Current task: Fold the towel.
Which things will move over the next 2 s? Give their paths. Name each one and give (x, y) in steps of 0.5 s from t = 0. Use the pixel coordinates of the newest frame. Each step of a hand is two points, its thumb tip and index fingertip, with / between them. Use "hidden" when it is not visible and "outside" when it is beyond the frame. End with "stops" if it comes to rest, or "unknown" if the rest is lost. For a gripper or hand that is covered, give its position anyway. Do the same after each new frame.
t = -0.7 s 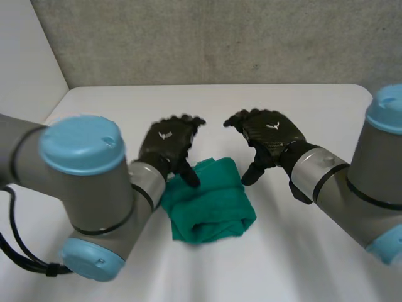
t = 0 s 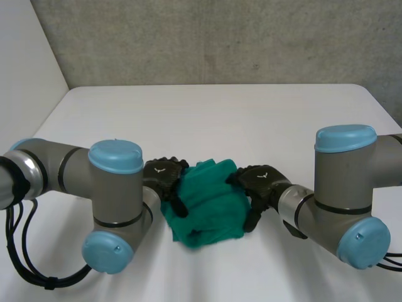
left black-gloved robot hand: (183, 215)/(187, 165) (186, 190)/(200, 137) (192, 188)/(205, 139) (187, 186)/(195, 138) (188, 204)/(198, 149)
right black-gloved robot hand: (247, 230)/(227, 181) (252, 238)/(219, 183) (247, 270)/(208, 217) (254, 274)/(215, 220) (246, 210)/(220, 161)

